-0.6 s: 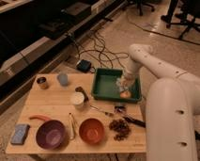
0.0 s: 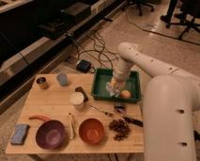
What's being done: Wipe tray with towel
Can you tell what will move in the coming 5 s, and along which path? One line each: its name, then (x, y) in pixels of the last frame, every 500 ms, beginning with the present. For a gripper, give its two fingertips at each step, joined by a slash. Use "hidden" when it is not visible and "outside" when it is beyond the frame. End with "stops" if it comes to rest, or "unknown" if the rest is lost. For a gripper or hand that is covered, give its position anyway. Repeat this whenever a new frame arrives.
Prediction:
small grey towel: (112, 90) (111, 88) (109, 87) (112, 88) (115, 87) (123, 85) (124, 87) (117, 90) (112, 87) (112, 83) (117, 83)
robot's right gripper: (113, 89)/(114, 89) (109, 88)/(110, 88) (109, 87)/(110, 87) (112, 87)/(113, 87) (115, 88)/(116, 87) (123, 83)/(124, 83) (125, 85)/(127, 85) (115, 90)/(116, 90) (110, 87)/(111, 87) (111, 82)/(112, 82) (116, 83)/(117, 83)

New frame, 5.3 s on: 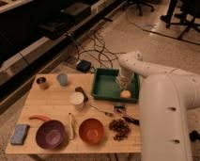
small grey towel: (122, 83) (128, 86) (125, 90) (117, 89) (112, 87) (111, 84) (113, 83) (122, 83) (127, 85) (126, 88) (116, 87)
robot's right gripper: (121, 83)/(122, 83) (129, 85)/(130, 85) (125, 92)/(126, 91) (118, 91)/(119, 91) (110, 87)/(111, 87) (109, 84)/(110, 84) (111, 82)/(112, 82) (123, 84)/(124, 84) (127, 84)/(129, 83) (126, 88)/(127, 88) (117, 87)/(118, 87)

